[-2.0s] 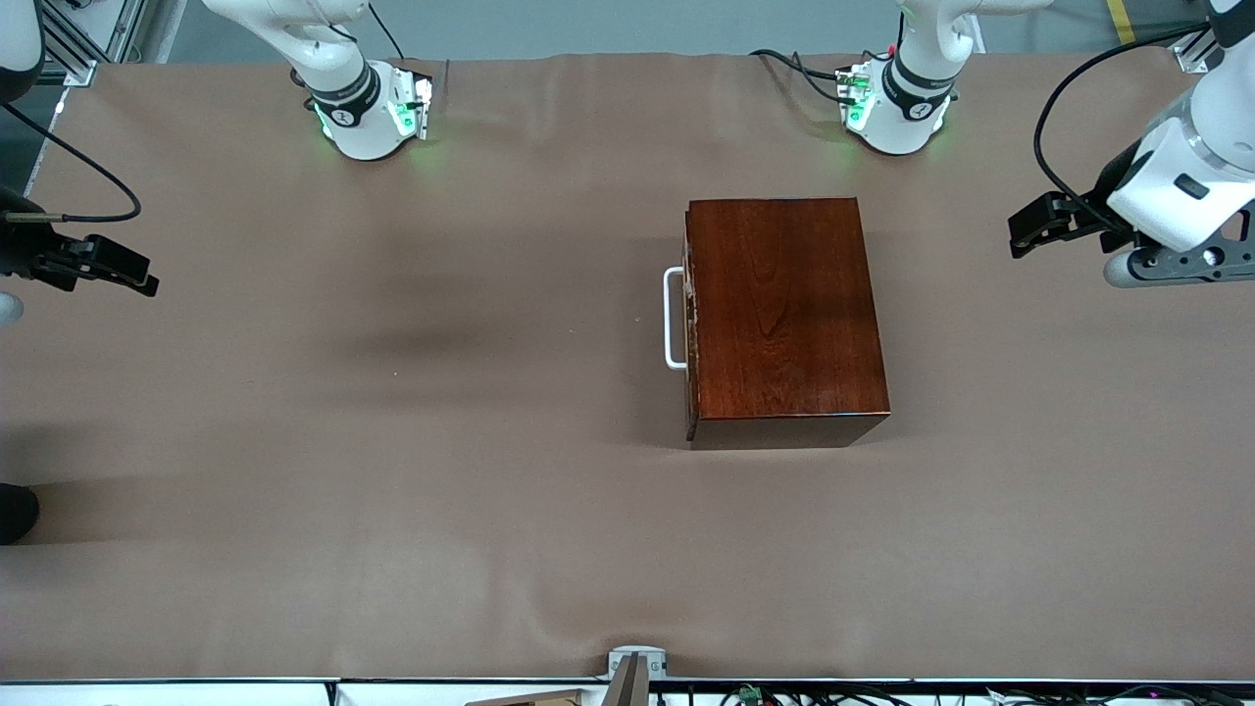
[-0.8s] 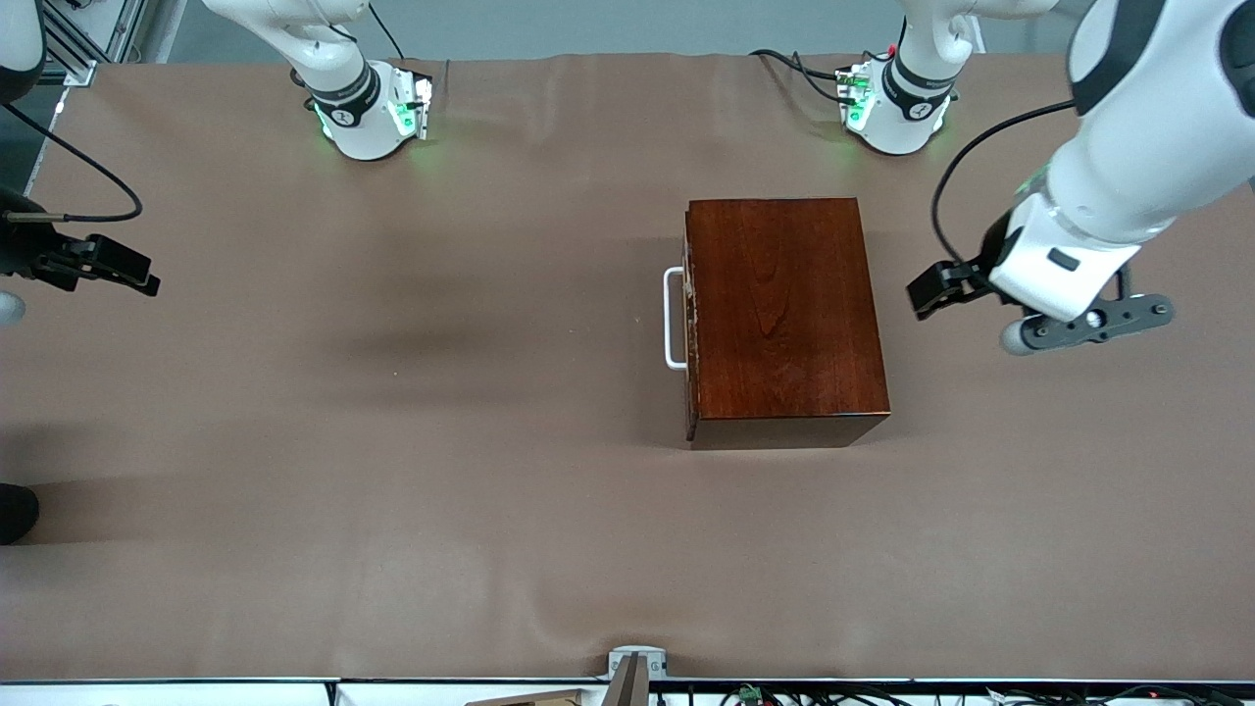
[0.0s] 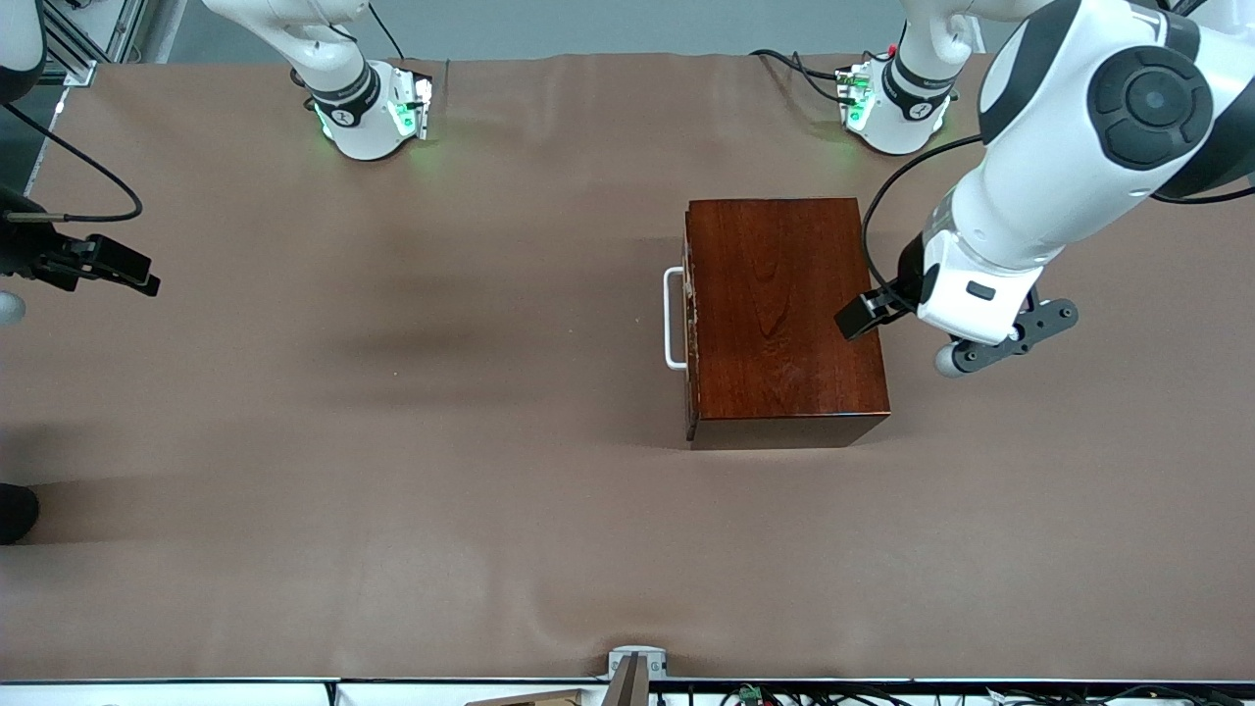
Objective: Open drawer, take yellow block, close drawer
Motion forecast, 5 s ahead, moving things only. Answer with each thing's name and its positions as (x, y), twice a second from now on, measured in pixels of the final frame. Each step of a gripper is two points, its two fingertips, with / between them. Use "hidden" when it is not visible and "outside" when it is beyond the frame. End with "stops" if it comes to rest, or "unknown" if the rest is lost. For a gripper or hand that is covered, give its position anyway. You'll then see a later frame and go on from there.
robot's left gripper: (848, 333)/(913, 304) (818, 328)/(883, 300) (737, 334)/(803, 310) (621, 298)/(684, 282) (581, 282)/(640, 267) (580, 286)/(639, 270) (554, 263)/(614, 249) (595, 272)/(650, 254) (625, 283)/(676, 267) (630, 292)/(681, 282) (622, 307)/(673, 301)

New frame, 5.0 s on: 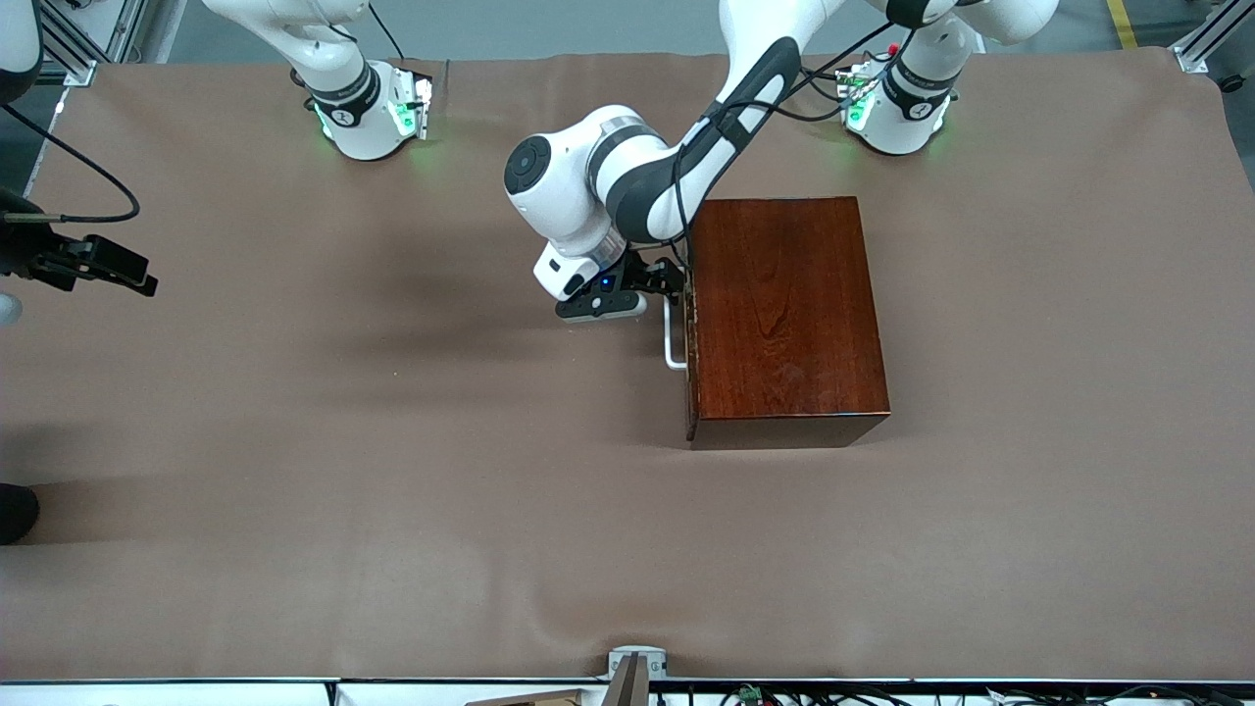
wooden drawer with white handle: (765, 322) (765, 322) (755, 322) (738, 322) (693, 323) (671, 324) (649, 324) stops
yellow block: hidden hidden hidden (704, 359) (657, 361) (634, 361) (610, 361) stops
robot's left gripper: (622, 307)/(673, 301) (619, 320)/(670, 312) (605, 333)/(658, 320) (587, 333)/(641, 322) (538, 323)/(593, 320) (525, 320)/(580, 319) (489, 312)/(546, 318) (467, 299)/(525, 306) (529, 360)/(591, 350) (713, 443)/(775, 417) (830, 463)/(896, 440)
robot's right gripper: (76, 284)/(151, 288) (76, 284)/(151, 288) (76, 284)/(151, 288) (76, 284)/(151, 289) (77, 285)/(152, 289) (80, 286)/(155, 290) (79, 286)/(154, 290) (79, 286)/(154, 290) (79, 286)/(154, 290) (79, 286)/(155, 290) (156, 288)/(233, 283)

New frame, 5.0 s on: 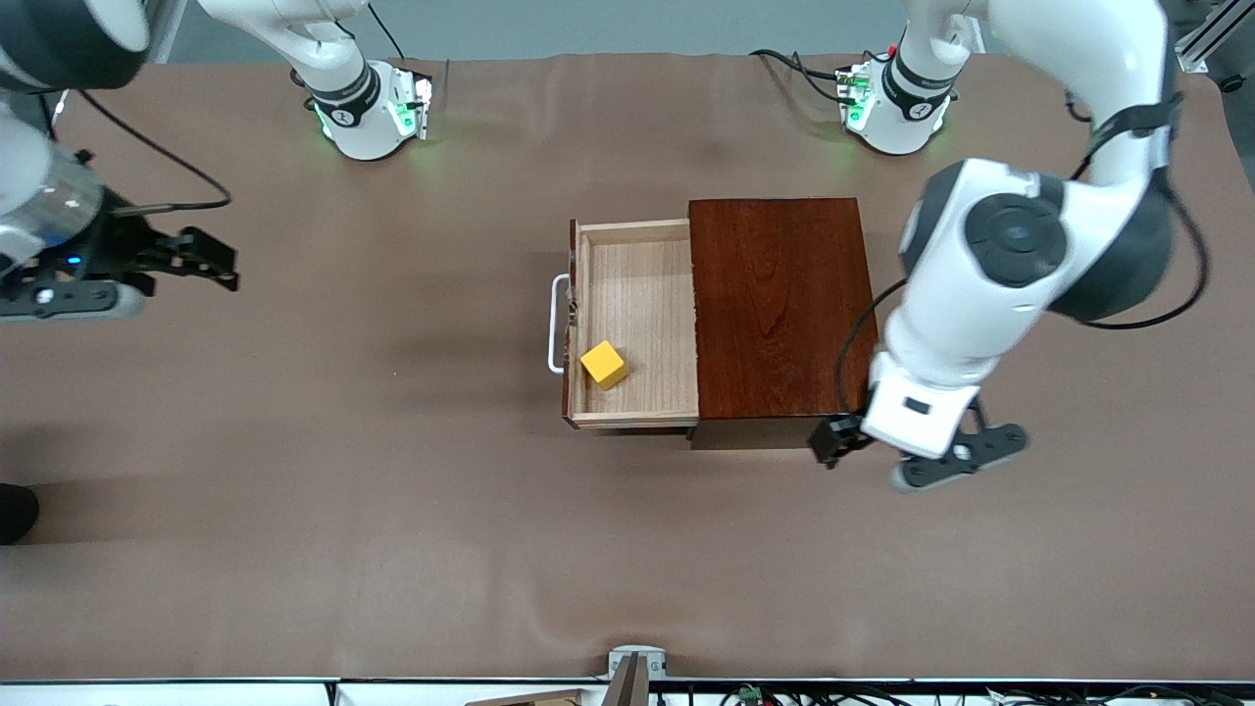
yellow block: (602, 365) (602, 365) (602, 365) (602, 365) (602, 365) (602, 365) (602, 365) (602, 365) (597, 352) (592, 339) (586, 326)
robot's left gripper: (830, 463)/(896, 440) (960, 436)/(1036, 418) (973, 368)/(1056, 359) (1027, 304)/(1111, 307) (1044, 265)/(1130, 269) (1018, 269)/(1108, 275) stops
robot's right gripper: (156, 288)/(233, 283) (270, 278)/(346, 275) (355, 285)/(425, 278) (486, 285)/(549, 298) (536, 296)/(563, 349) (592, 316)/(592, 373) (613, 317)/(621, 371) (603, 325)/(615, 377) (599, 338)/(612, 390) (605, 350)/(613, 380) (577, 310)/(589, 343)

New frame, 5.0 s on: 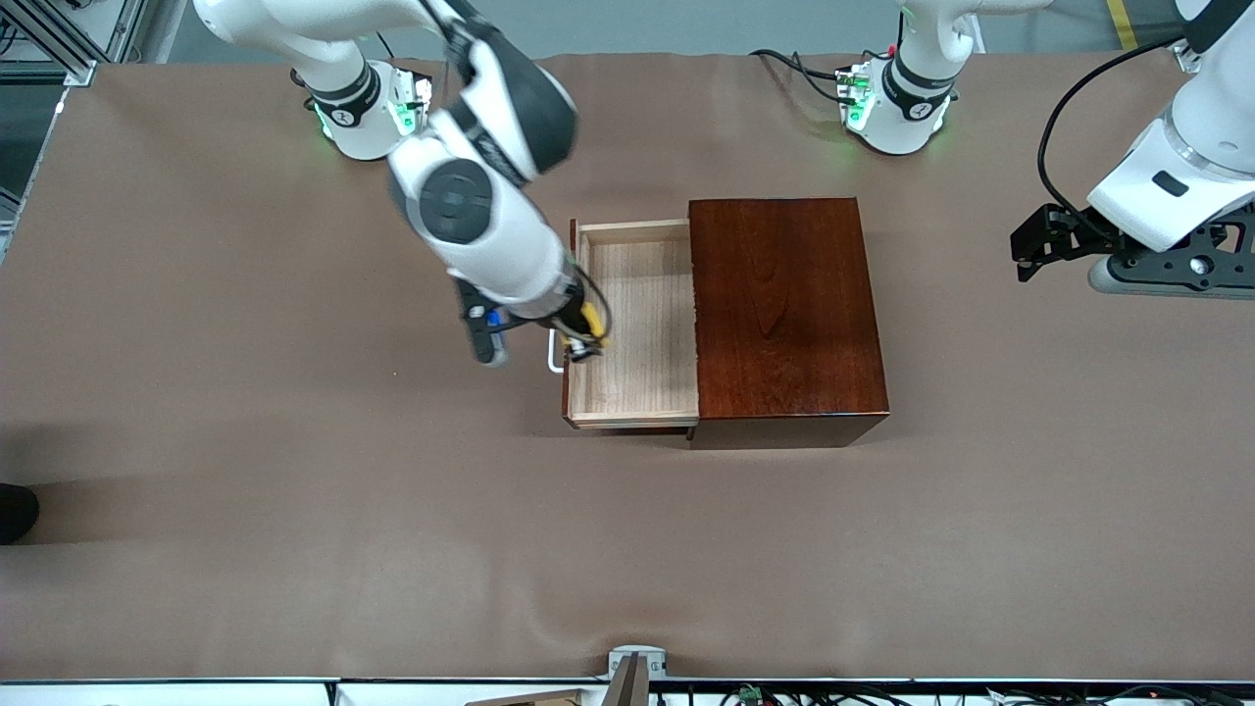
yellow block: (586, 326) (443, 374) (300, 422) (220, 459) (224, 482) (228, 499) stops
robot's left gripper: (1024, 276)/(1115, 281) (1040, 279)/(1132, 282) (1037, 279)/(1128, 282) (1037, 290)/(1128, 293) (1087, 284)/(1174, 280) (1102, 255)/(1192, 251) (942, 253)/(1019, 235) (731, 295)/(786, 255) (643, 322)/(669, 267) (568, 323)/(569, 266) (551, 333)/(551, 282)
robot's right gripper: (577, 310)/(589, 343) (354, 348)/(384, 371) (190, 413)/(224, 418) (213, 466)/(245, 465) (230, 488)/(261, 486) (208, 494)/(238, 495) (195, 497)/(241, 501) (128, 445)/(190, 446) (102, 340)/(170, 342) (105, 284)/(175, 288) (99, 271)/(169, 276)

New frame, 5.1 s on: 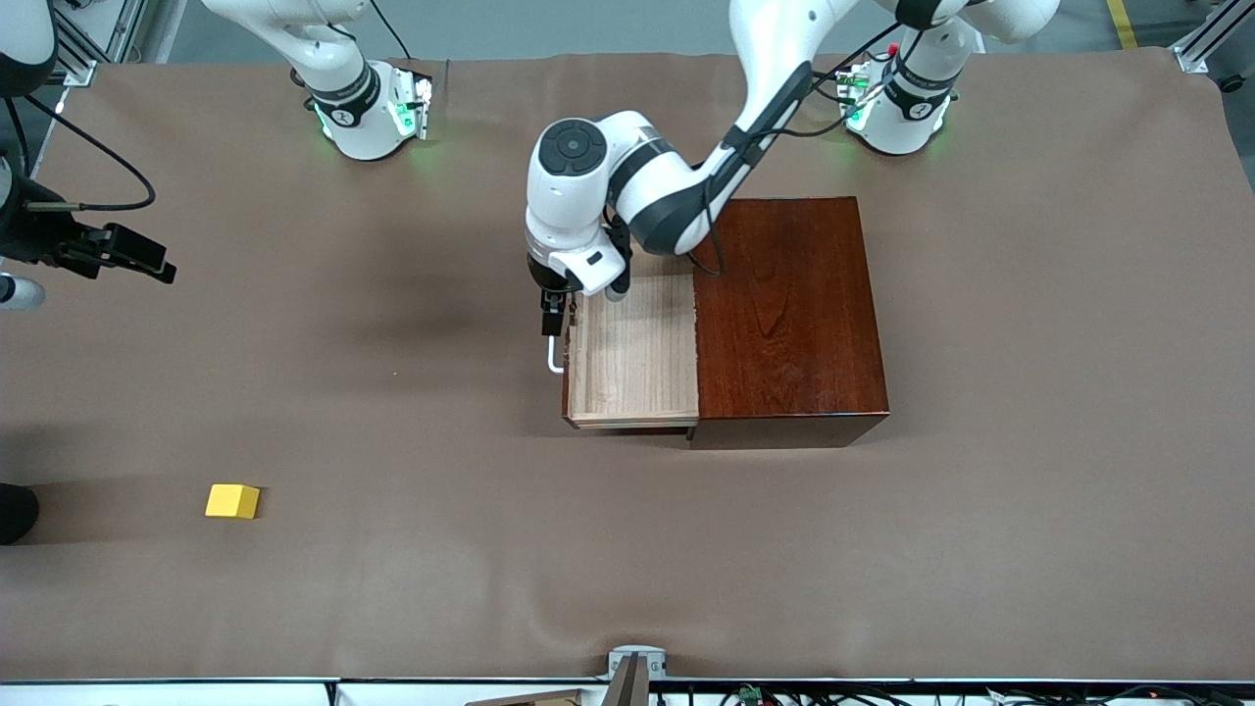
wooden drawer with white handle: (643, 324) (645, 323) (654, 322) (706, 322) (753, 322) (767, 322) stops
robot's left gripper: (548, 330)/(550, 280) (552, 334)/(560, 286) (563, 325)/(569, 275) (619, 334)/(618, 282) (675, 337)/(668, 283) (686, 330)/(679, 275) (737, 328)/(730, 264) (913, 390)/(912, 318) (1061, 331)/(1084, 261) (1080, 262)/(1151, 224) (1079, 226)/(1164, 219)

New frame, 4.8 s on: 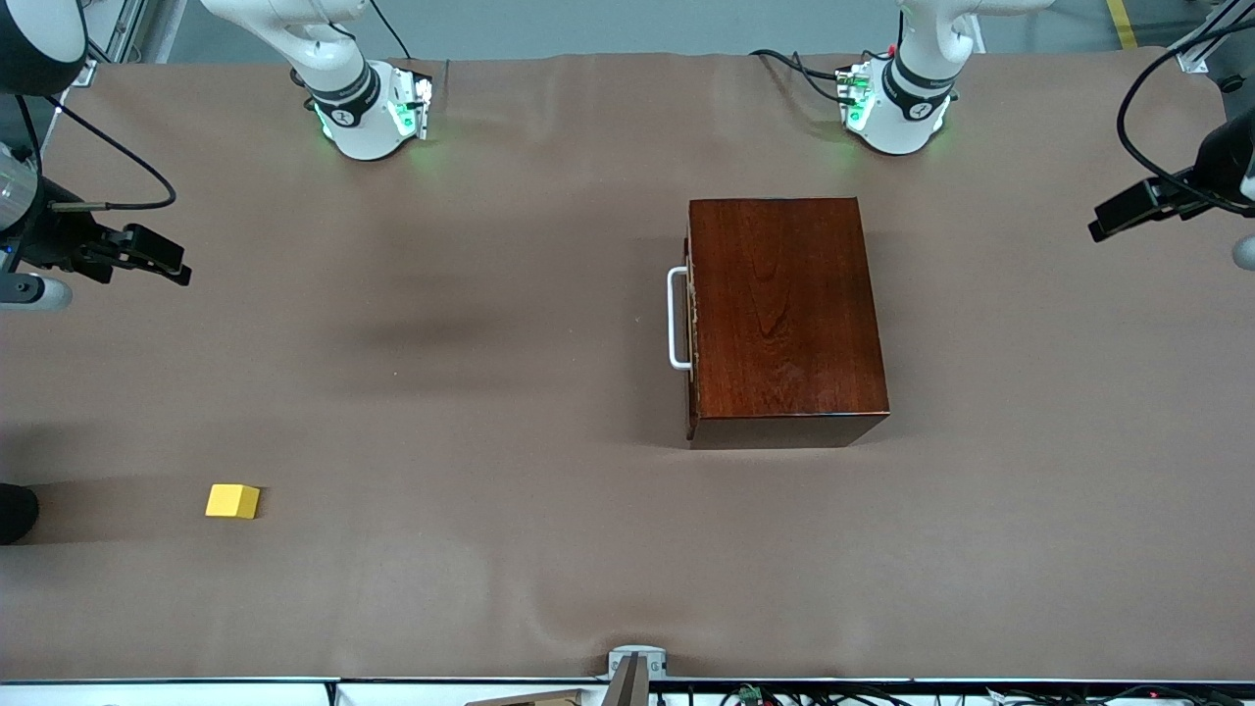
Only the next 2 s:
robot's left gripper: (1095, 234)/(1175, 214) (1068, 222)/(1155, 223) (1067, 210)/(1156, 216) (1079, 215)/(1167, 222) (1070, 225)/(1156, 232)

